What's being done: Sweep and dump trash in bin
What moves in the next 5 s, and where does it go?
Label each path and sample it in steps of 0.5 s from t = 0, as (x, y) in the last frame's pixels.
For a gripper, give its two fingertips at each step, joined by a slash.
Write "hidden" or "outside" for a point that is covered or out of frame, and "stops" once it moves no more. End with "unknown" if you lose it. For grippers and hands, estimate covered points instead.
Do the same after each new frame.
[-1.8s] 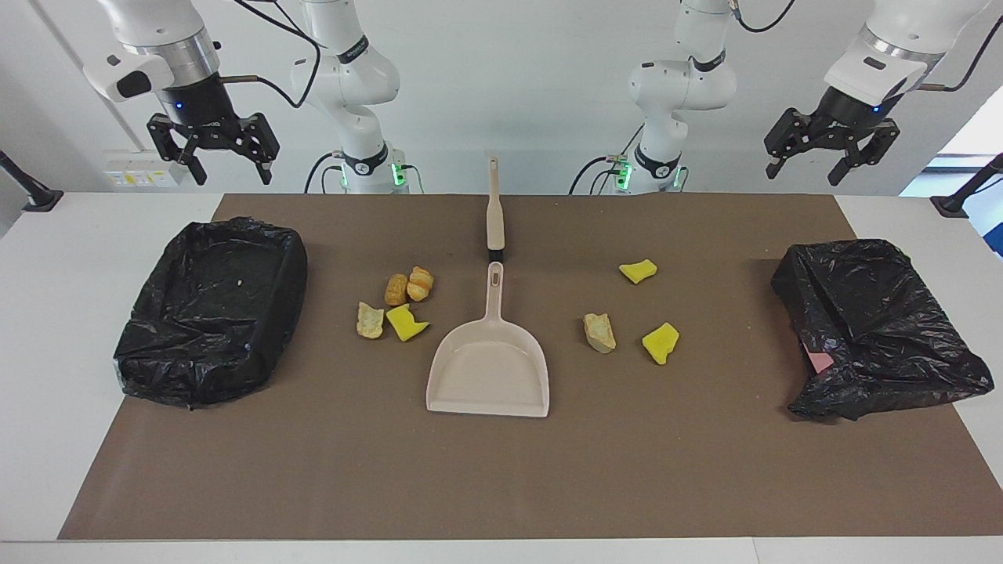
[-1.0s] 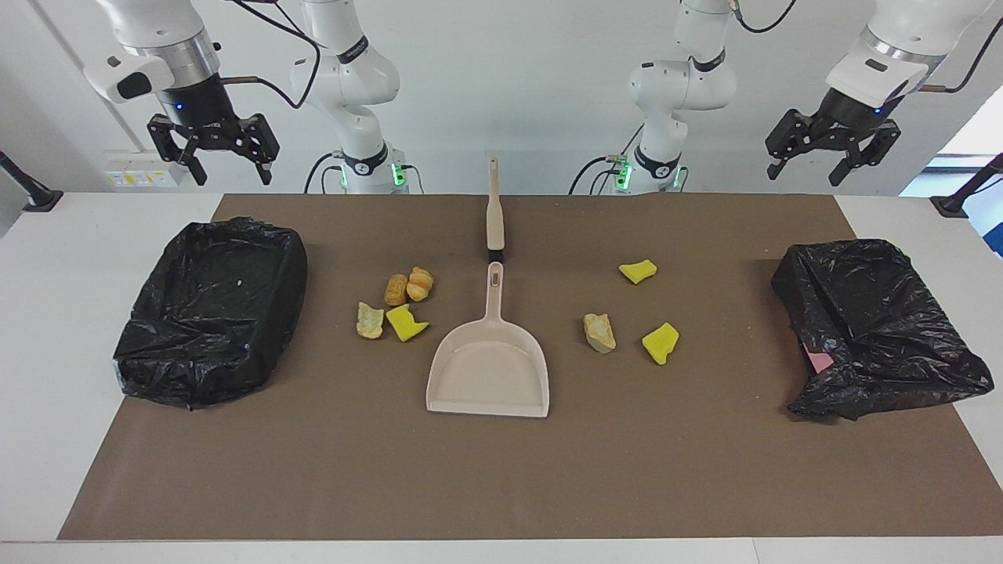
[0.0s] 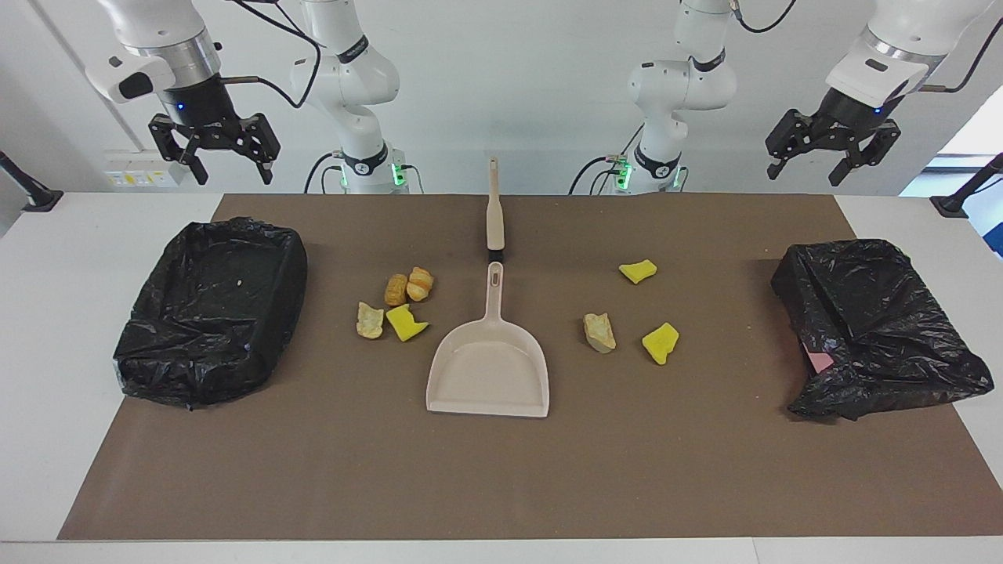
beige hand brush: (495, 216) (495, 216) (495, 216) (495, 216) (495, 216) (495, 216) (495, 216) (495, 216) (495, 216) hidden (556, 213)
robot's left gripper: (775, 176)/(833, 181) (768, 175)/(826, 181) (760, 173)/(817, 180) (702, 165)/(757, 175) (596, 167)/(644, 177) (526, 159)/(568, 167) (485, 168)/(521, 172) (479, 181)/(515, 184) (476, 188)/(509, 191) (494, 189)/(503, 190) (520, 179)/(530, 178)
robot's right gripper: (206, 181)/(266, 181) (206, 181)/(266, 181) (206, 181)/(266, 181) (206, 181)/(266, 181) (207, 181)/(266, 181) (212, 176)/(271, 175) (279, 207)/(335, 206) (393, 259)/(443, 261) (457, 290)/(503, 291) (470, 298)/(512, 298) (473, 294)/(509, 294)

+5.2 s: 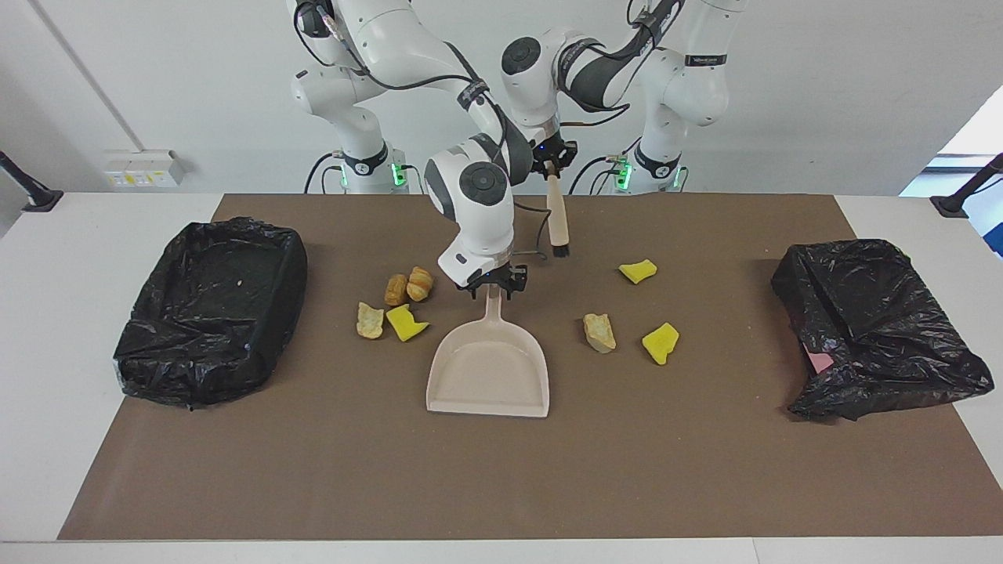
beige dustpan: (489, 360) (484, 363) (476, 343) (481, 322) (492, 318) (505, 317) stops
beige hand brush: (556, 213) (620, 227) (649, 229) (646, 237) (637, 259) (641, 283) (637, 297) (625, 299) (570, 288) (552, 277) (598, 297)
small yellow sponge piece: (638, 271) (638, 271) (638, 271) (637, 272) (634, 281) (630, 303) (618, 316) (603, 315) (564, 309) stops
yellow sponge chunk: (660, 342) (660, 342) (660, 342) (660, 342) (659, 343) (657, 346) (645, 361) (635, 369) stops
large bread chunk: (599, 332) (599, 332) (599, 332) (599, 332) (599, 332) (599, 332) (596, 332) (593, 332) (563, 328) (543, 333) (536, 334)
robot's left gripper: (545, 178)/(555, 177) (596, 192)/(607, 187) (621, 201)/(629, 194) (605, 222)/(610, 214) (598, 250)/(601, 242) (609, 272)/(614, 265) (607, 271)/(615, 267) (604, 269)/(614, 267) (559, 251)/(570, 251) (537, 238)/(548, 240) (584, 253)/(596, 255)
robot's right gripper: (476, 296)/(507, 297) (478, 299)/(493, 299) (435, 271)/(450, 267) (405, 288)/(413, 277) (424, 303)/(428, 291) (435, 300)/(439, 289) (452, 298)/(456, 287) stops

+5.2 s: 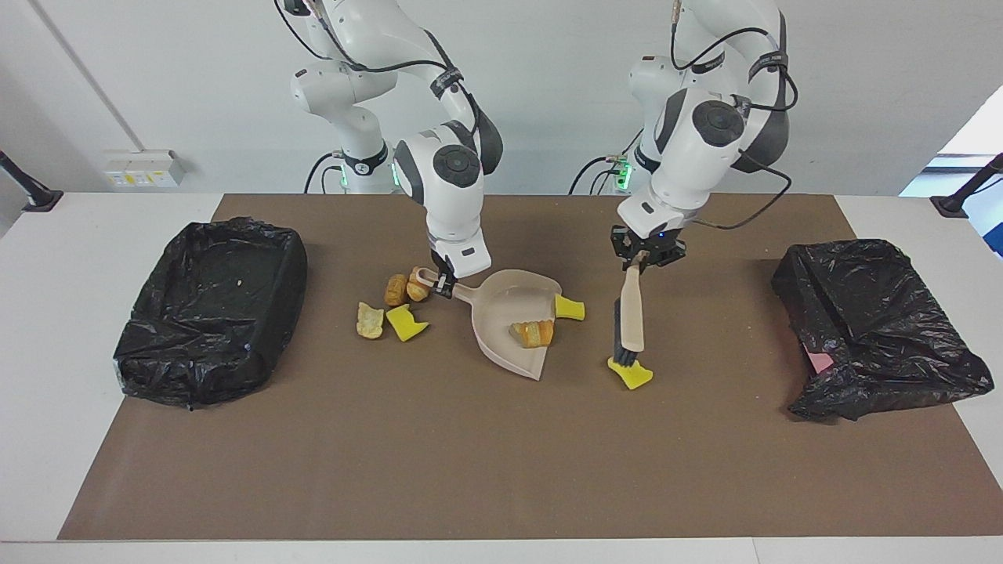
beige dustpan: (509, 316) (510, 316) (511, 315) (511, 315) (511, 316) (511, 316) (507, 320) (470, 312) (386, 278) (229, 258) (158, 254)
beige hand brush: (630, 312) (677, 339) (677, 345) (633, 328) (578, 301) (552, 283) (565, 276) (569, 259) (551, 235) (547, 229) (545, 229)
small yellow sponge piece: (569, 307) (570, 307) (570, 307) (570, 307) (534, 297) (508, 291) (505, 296) (472, 287) (396, 251) (253, 235) (182, 231)
yellow sponge chunk: (630, 370) (630, 370) (624, 363) (598, 339) (552, 312) (528, 300) (527, 307) (493, 299) (415, 267) (271, 248) (201, 245)
large bread chunk: (534, 334) (534, 332) (534, 332) (534, 332) (522, 331) (512, 331) (505, 336) (465, 328) (375, 294) (220, 274) (156, 270)
robot's left gripper: (628, 270)/(640, 273) (697, 301)/(708, 307) (704, 312)/(715, 318) (658, 296)/(668, 302) (578, 262)/(588, 265) (544, 245)/(555, 247) (548, 238)/(559, 238) (554, 223)/(564, 221) (535, 205)/(545, 204) stops
robot's right gripper: (447, 297)/(452, 285) (448, 296)/(453, 285) (448, 296)/(453, 285) (449, 297)/(454, 286) (449, 297)/(454, 286) (449, 297)/(454, 286) (448, 297)/(453, 286) (415, 293)/(422, 281) (319, 237)/(331, 227) (155, 213)/(171, 204) (72, 213)/(85, 203)

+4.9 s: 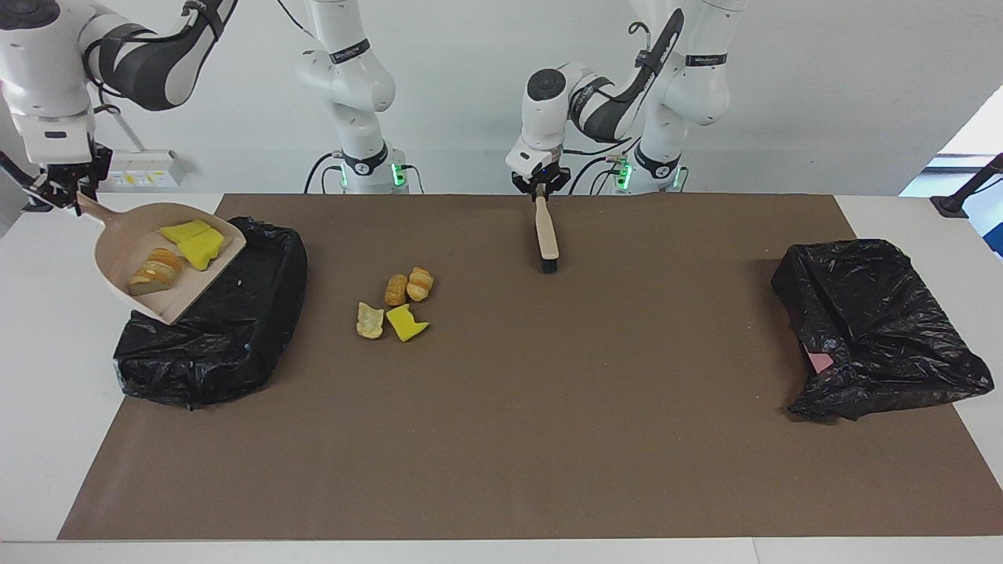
beige dustpan: (160, 255) (148, 247) (137, 239) (152, 252) (138, 236) (142, 198) (232, 214) (344, 265) (440, 324) (509, 365) (559, 378)
small yellow sponge piece: (183, 232) (171, 225) (159, 218) (195, 242) (205, 251) (193, 269) stops
yellow sponge chunk: (202, 246) (194, 238) (185, 231) (232, 252) stops
large bread chunk: (155, 271) (158, 265) (161, 259) (230, 296) (242, 303) stops
robot's left gripper: (532, 200)/(543, 199) (522, 211)/(559, 211) (561, 231)/(606, 234) (659, 205)/(712, 213) (727, 181)/(782, 187) (751, 181)/(808, 189) (751, 171)/(808, 181) stops
robot's right gripper: (75, 212)/(89, 202) (44, 208)/(54, 197) (37, 207)/(46, 195) (62, 220)/(70, 207) (47, 198)/(55, 184) (49, 135)/(59, 123) (152, 149)/(167, 141) (290, 199)/(306, 193) (410, 254)/(425, 252) (498, 296)/(513, 295) (539, 310)/(554, 308)

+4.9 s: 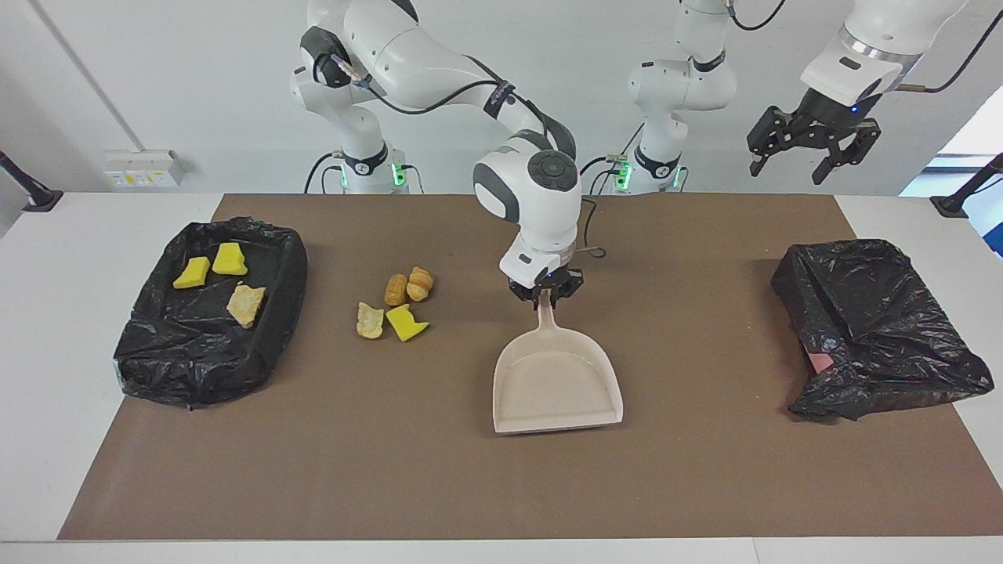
beige hand brush: hidden hidden hidden hidden (544, 226) (544, 226) hidden (542, 226) (539, 226) (524, 229) (466, 235)
robot's left gripper: (758, 173)/(816, 180) (756, 173)/(815, 180) (756, 173)/(814, 180) (754, 173)/(813, 181) (696, 214)/(753, 222) (617, 260)/(669, 265) (539, 295)/(584, 298) (529, 301)/(571, 304) (532, 303)/(574, 306) (533, 306)/(570, 309) (533, 309)/(567, 312)
robot's right gripper: (536, 307)/(550, 306) (549, 310)/(563, 309) (527, 311)/(561, 308) (521, 260)/(566, 256) (521, 193)/(560, 187) (520, 179)/(556, 174) (523, 197)/(558, 192) (526, 193)/(560, 188) (532, 196)/(542, 194) (520, 200)/(530, 199) (458, 191)/(469, 192)

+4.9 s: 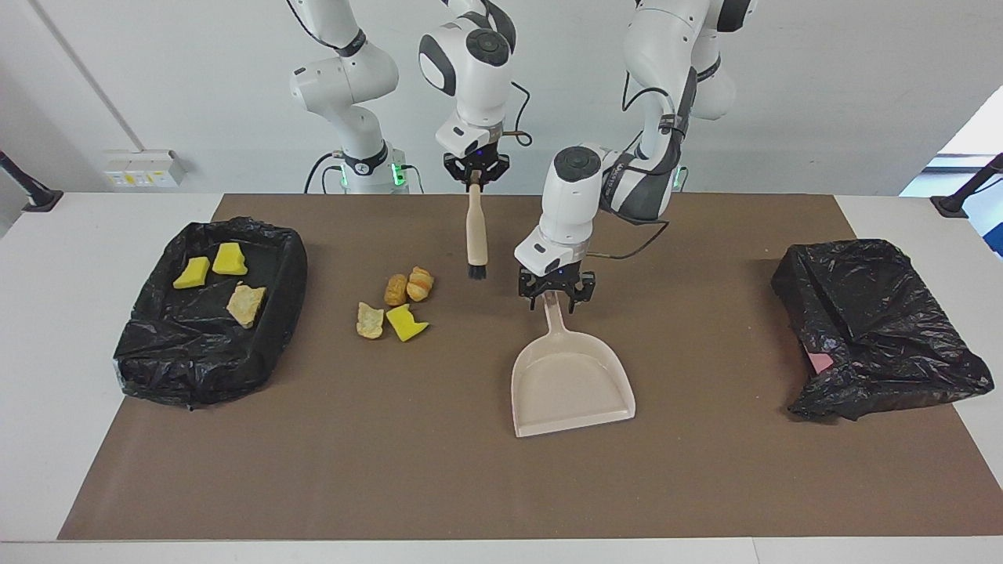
beige dustpan: (569, 379) (568, 379) (562, 378) (549, 374) (553, 338) (547, 312) (535, 309) (528, 305) stops
beige hand brush: (476, 232) (393, 257) (342, 282) (343, 302) (374, 300) (337, 267) (370, 267) (410, 269) (458, 273) (461, 267) (431, 257)
pale bread piece: (370, 321) (370, 321) (370, 321) (371, 321) (396, 316) (396, 316) (401, 318) (420, 324) (454, 334) (472, 340) (472, 340)
pointed yellow sponge piece: (406, 323) (406, 323) (406, 323) (407, 323) (425, 324) (425, 324) (428, 325) (437, 337) (453, 359) (461, 371) (461, 371)
brown pastry piece: (396, 290) (396, 290) (396, 290) (397, 290) (398, 288) (398, 288) (402, 288) (429, 291) (476, 297) (500, 301) (498, 302)
golden croissant piece: (420, 284) (420, 284) (420, 284) (420, 283) (420, 282) (420, 282) (424, 281) (450, 280) (494, 278) (519, 277) (519, 277)
robot's left gripper: (533, 308)/(568, 311) (534, 312)/(563, 314) (541, 314)/(556, 315) (558, 306)/(573, 310) (595, 282)/(607, 291) (601, 272)/(608, 284) (591, 275)/(596, 286) (585, 277)/(589, 288) stops
robot's right gripper: (467, 190)/(478, 190) (378, 213)/(391, 213) (308, 241)/(321, 239) (329, 262)/(340, 260) (365, 255)/(377, 255) (339, 219)/(352, 220) (364, 223)/(375, 224) (408, 235)/(419, 235) (474, 243)/(484, 243) (469, 212)/(480, 212) (373, 236)/(385, 233)

